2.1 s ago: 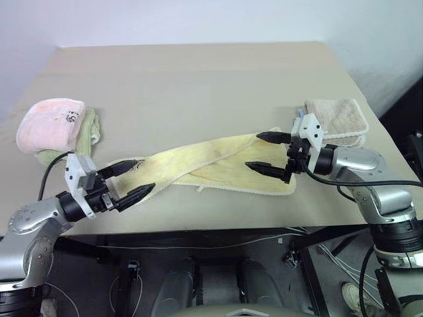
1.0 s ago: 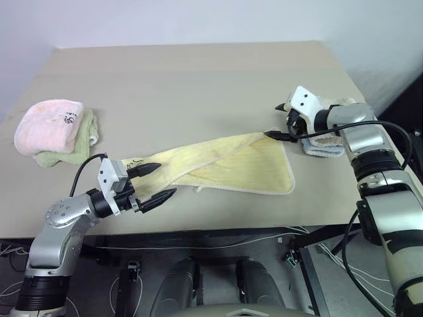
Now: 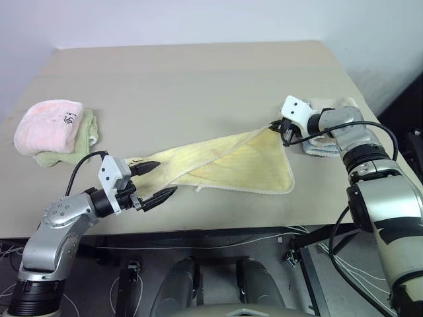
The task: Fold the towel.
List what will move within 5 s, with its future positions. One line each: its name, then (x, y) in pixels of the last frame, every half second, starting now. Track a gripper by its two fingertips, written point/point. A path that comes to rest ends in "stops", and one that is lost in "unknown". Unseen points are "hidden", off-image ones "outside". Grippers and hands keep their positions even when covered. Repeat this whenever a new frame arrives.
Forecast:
yellow towel: (213, 164) (207, 150) (197, 135) (196, 131) (196, 133) (200, 134) (205, 135) (185, 61) (184, 103) (186, 165) (186, 174)
left gripper: (161, 162)/(178, 187) (146, 167)/(164, 191) (127, 176)/(147, 199) (130, 181)/(148, 204) (144, 176)/(158, 201) (151, 196)/(154, 199) (131, 149)/(133, 152) (77, 44)/(78, 47) (77, 101)/(79, 103) (87, 184)/(89, 186) (89, 182)/(91, 184)
right gripper: (270, 124)/(269, 127) (265, 86)/(263, 90) (260, 51)/(257, 55) (260, 41)/(257, 45) (258, 46)/(256, 50) (261, 52)/(258, 56) (268, 53)/(266, 57) (295, 9)/(293, 12) (290, 85)/(287, 89) (286, 182)/(283, 186) (289, 188)/(287, 193)

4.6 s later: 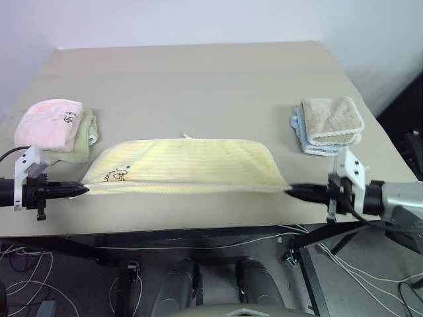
yellow towel: (186, 167) (186, 176) (186, 179) (186, 177) (186, 176) (186, 176) (186, 176) (186, 176) (193, 174) (202, 171) (194, 171)
left gripper: (87, 188)/(89, 190) (89, 180)/(91, 182) (93, 172)/(95, 174) (97, 163)/(102, 168) (93, 154)/(107, 165) (109, 146)/(127, 162) (153, 153)/(165, 172) (170, 164)/(180, 186) (176, 165)/(186, 189) (176, 163)/(187, 186) (174, 163)/(185, 185)
right gripper: (287, 187)/(284, 192) (290, 189)/(287, 193) (287, 181)/(284, 185) (277, 165)/(273, 170) (275, 157)/(268, 167) (283, 162)/(275, 172) (288, 188)/(284, 185) (281, 196)/(277, 192) (283, 185)/(279, 181) (287, 170)/(284, 167) (255, 162)/(252, 161)

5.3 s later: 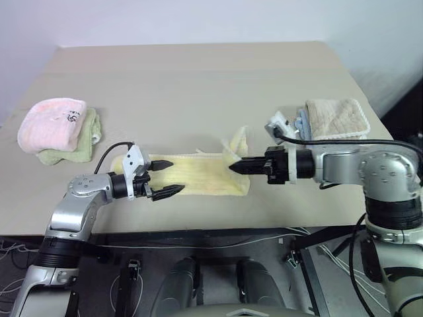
yellow towel: (186, 172) (183, 171) (180, 172) (177, 173) (177, 173) (173, 176) (174, 175) (174, 175) (174, 175) (177, 175) (178, 174)
left gripper: (173, 164)/(185, 186) (166, 164)/(178, 186) (174, 153)/(184, 171) (184, 138)/(192, 151) (207, 157)/(208, 158) (202, 181)/(204, 183) (166, 151)/(177, 166) (123, 159)/(141, 170) (100, 193)/(118, 188) (109, 184)/(119, 176) (123, 175)/(127, 170)
right gripper: (231, 168)/(229, 167) (200, 181)/(198, 180) (206, 163)/(203, 165) (215, 140)/(211, 145) (216, 139)/(214, 141) (213, 158)/(211, 160) (215, 153)/(205, 167) (211, 147)/(200, 172) (204, 149)/(197, 176) (211, 148)/(202, 174) (218, 144)/(207, 170)

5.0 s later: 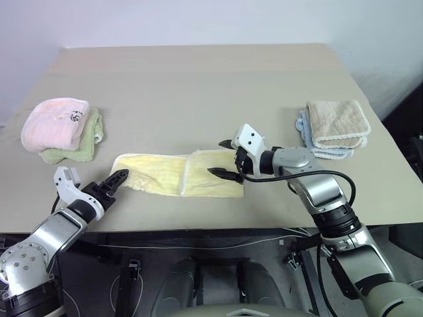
yellow towel: (178, 174) (184, 174) (196, 172) (208, 170) (206, 174) stops
left gripper: (124, 174)/(128, 170) (134, 171)/(136, 168) (169, 160)/(171, 158) (222, 158)/(224, 155) (223, 170)/(228, 167) (211, 174)/(215, 172) (203, 180)/(206, 180) (194, 174)/(198, 180) (178, 147)/(189, 164) (174, 159)/(189, 182) (175, 159)/(190, 182)
right gripper: (218, 144)/(207, 169) (225, 139)/(213, 163) (241, 127)/(224, 149) (268, 125)/(247, 143) (274, 125)/(252, 142) (251, 142)/(237, 154) (226, 162)/(220, 167) (217, 168)/(213, 175) (232, 160)/(222, 179) (233, 176)/(228, 173) (217, 178)/(213, 176)

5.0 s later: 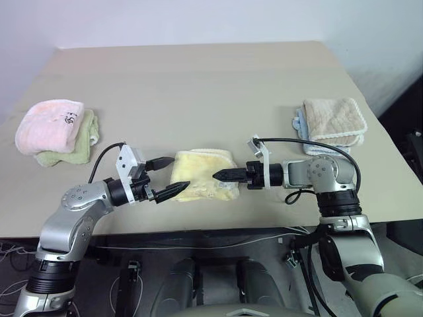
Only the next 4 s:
yellow towel: (204, 175) (237, 141) (292, 85) (344, 69) (360, 95) (348, 107) (343, 117) (350, 121) (353, 122)
left gripper: (175, 159)/(190, 182) (178, 156)/(192, 178) (182, 153)/(196, 174) (184, 149)/(198, 170) (185, 151)/(199, 171) (188, 153)/(201, 172) stops
right gripper: (217, 178)/(212, 176) (251, 143)/(248, 140) (301, 86)/(299, 80) (351, 68)/(350, 61) (362, 94)/(365, 86) (346, 108)/(348, 100) (340, 127)/(342, 122) (341, 131)/(344, 117) (356, 149)/(354, 129)

